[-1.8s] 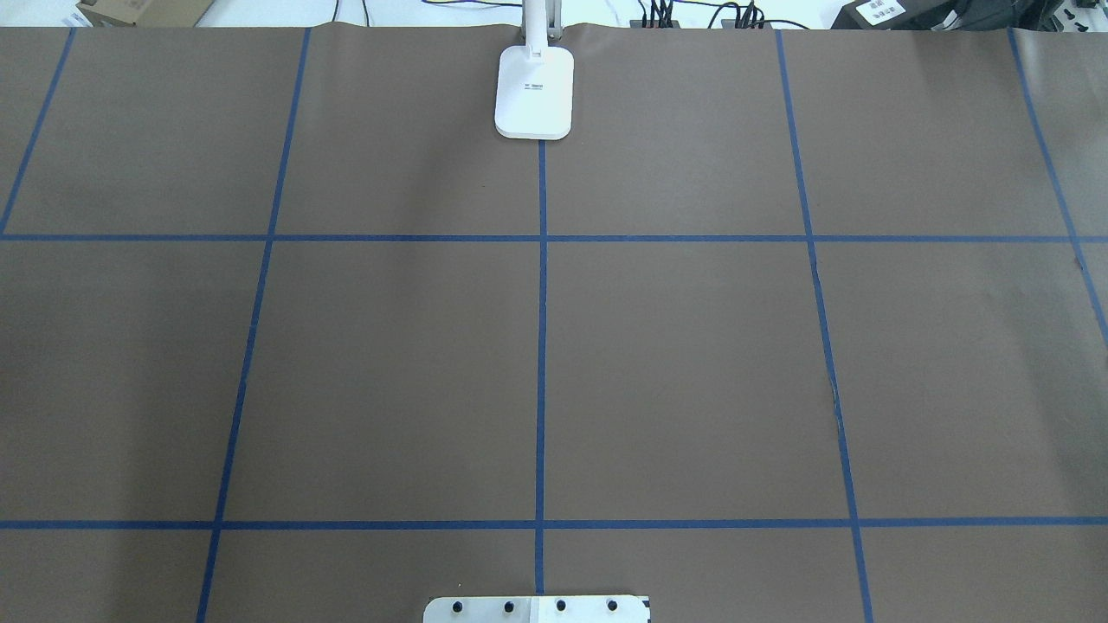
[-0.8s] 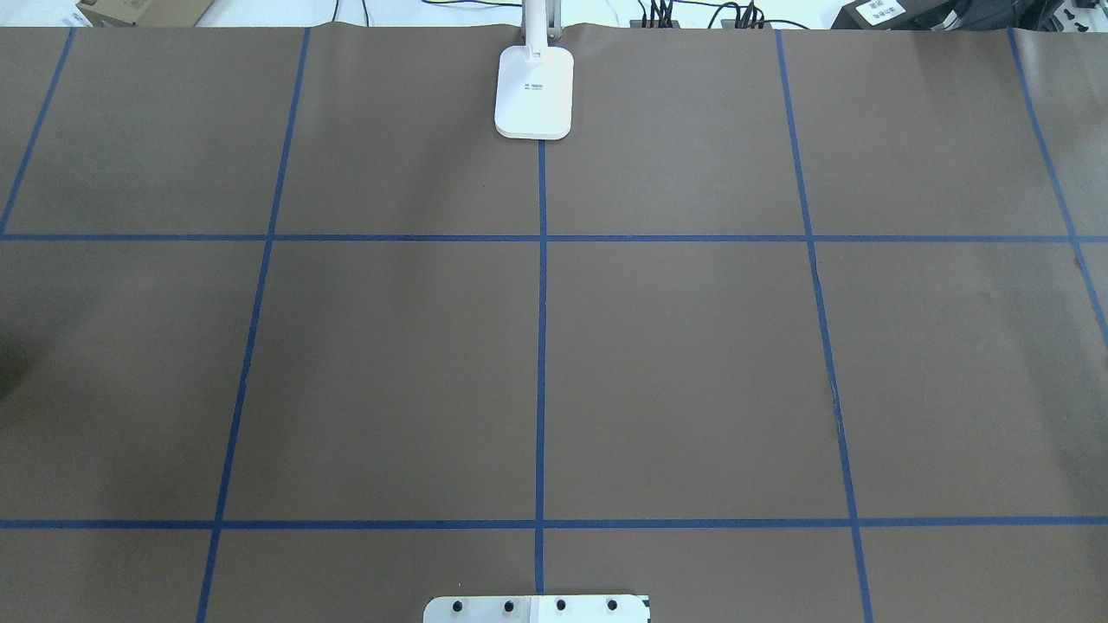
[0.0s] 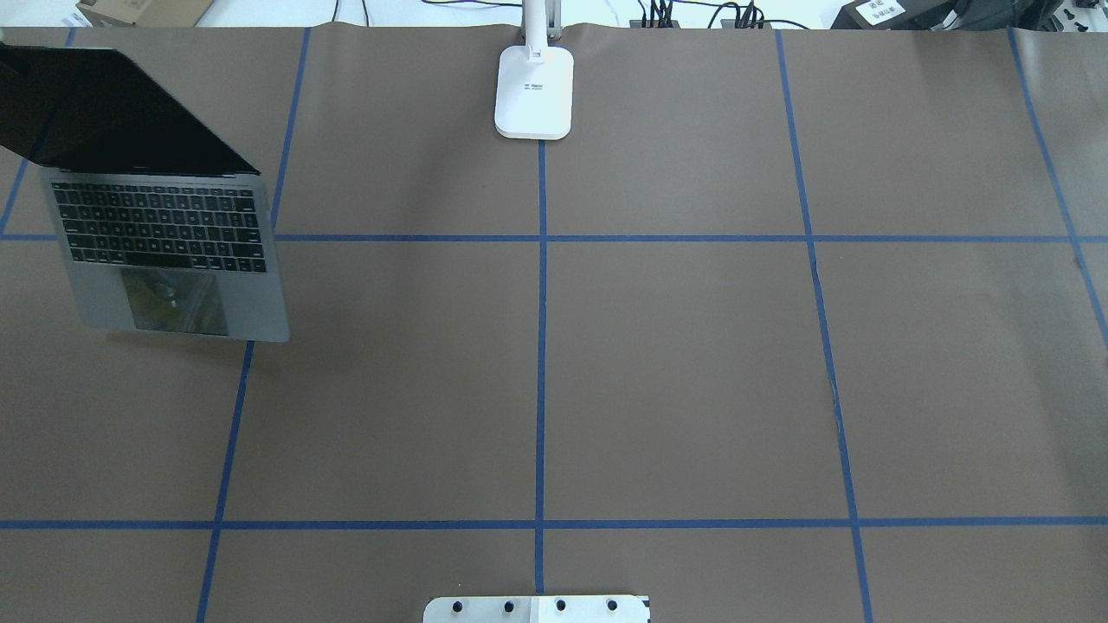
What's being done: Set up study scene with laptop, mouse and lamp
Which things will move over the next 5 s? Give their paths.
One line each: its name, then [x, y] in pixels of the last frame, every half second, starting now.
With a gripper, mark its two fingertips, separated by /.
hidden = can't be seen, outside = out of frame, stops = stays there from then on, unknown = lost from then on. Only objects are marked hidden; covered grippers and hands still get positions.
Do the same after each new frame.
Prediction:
grey open laptop: [138, 190] [246, 225] [351, 257] [379, 247] [397, 254] [405, 249] [413, 243] [421, 234] [428, 226] stops
robot's left gripper: [19, 76]/[21, 72] [222, 139]/[223, 135] [320, 151]/[321, 147] [363, 141]/[363, 137] [392, 152]/[393, 148] [404, 149]/[404, 145] [417, 140]/[417, 137] [425, 135]/[425, 131] [431, 140]/[432, 113] [423, 140]/[427, 77] [344, 164]/[373, 91]

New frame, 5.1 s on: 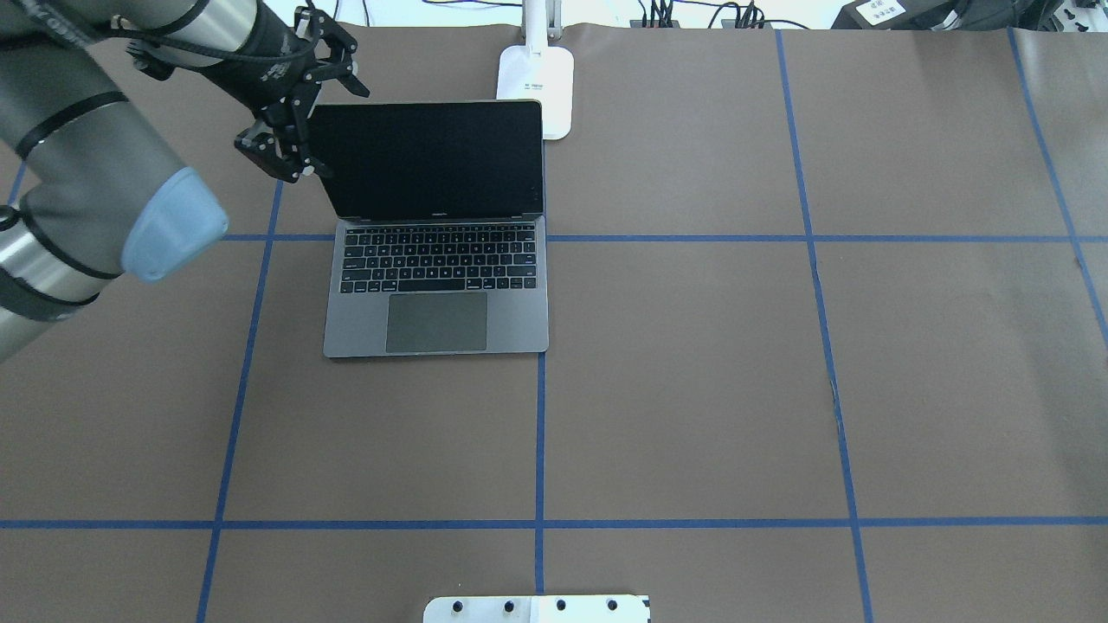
robot's left gripper: [330, 169]/[362, 96] [163, 202]/[225, 144] outside/[46, 193] outside outside outside outside outside outside stops

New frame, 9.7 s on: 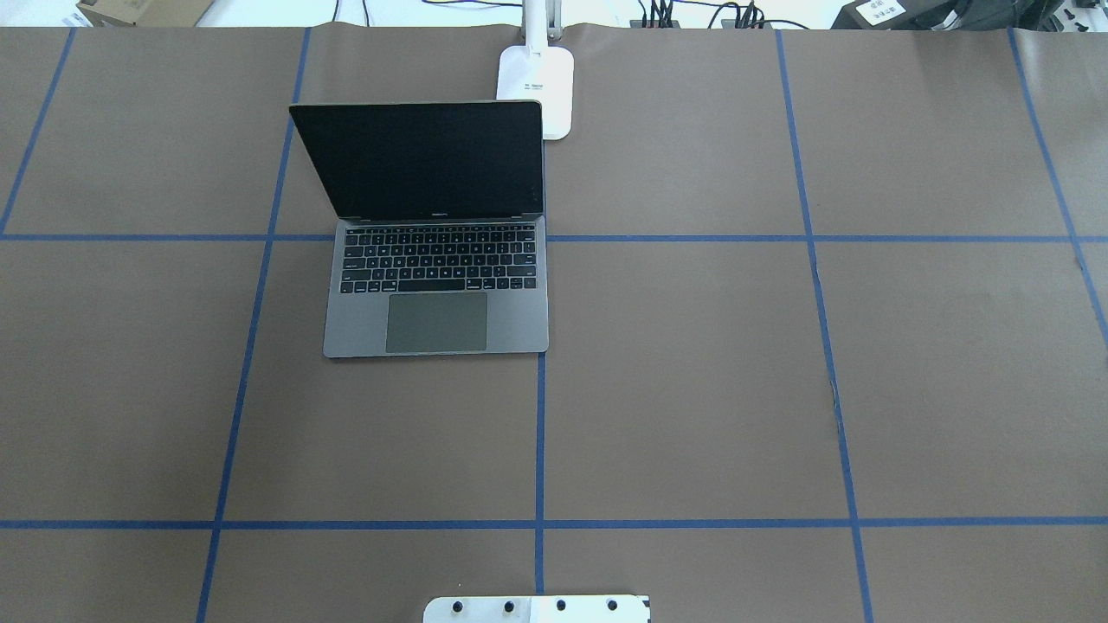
black mouse pad: hidden hidden hidden hidden [1069, 410] [967, 349] [868, 299] [800, 293] [753, 283] [704, 289] [657, 312]
robot's right gripper: outside outside outside outside outside [1006, 295]/[1006, 296] [888, 253]/[888, 253] [788, 246]/[788, 246] [750, 242]/[751, 243] [719, 261]/[719, 262] [690, 290]/[690, 290]

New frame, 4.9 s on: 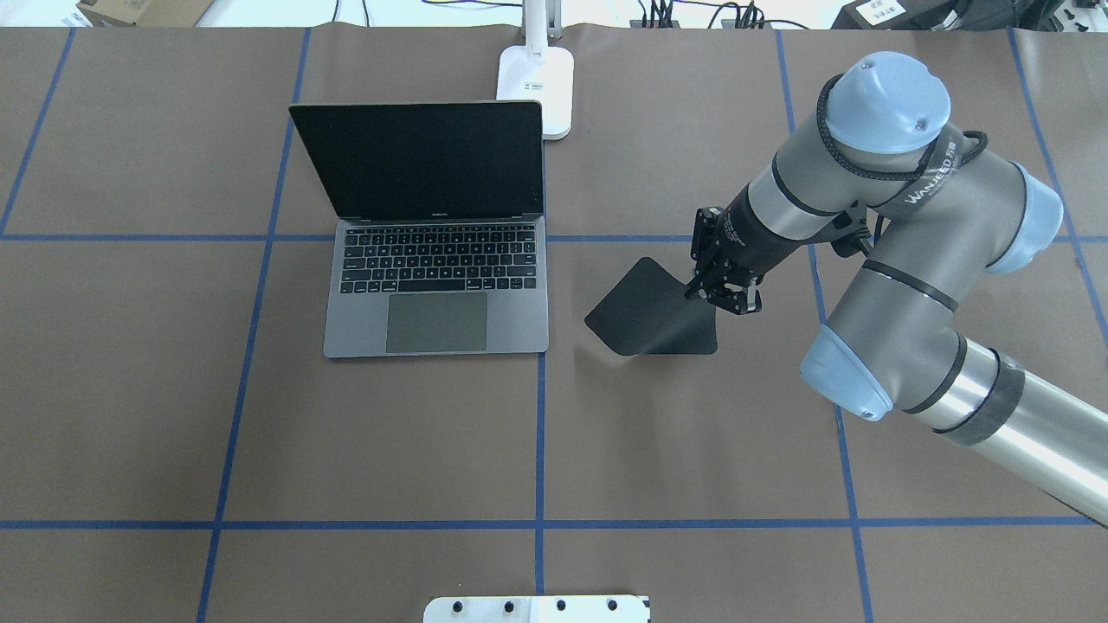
black mouse pad: [654, 313] [669, 307] [660, 291] [642, 276] [632, 269] stops
robot's right gripper: [691, 290]/[691, 290] [688, 265]/[688, 266] [660, 243]/[660, 243] [633, 228]/[633, 228] [626, 223]/[627, 224] [628, 215]/[628, 217] [630, 182]/[638, 224] [659, 158]/[694, 210] [754, 152]/[811, 182] [906, 154]/[969, 165] [1024, 193]/[1088, 196]

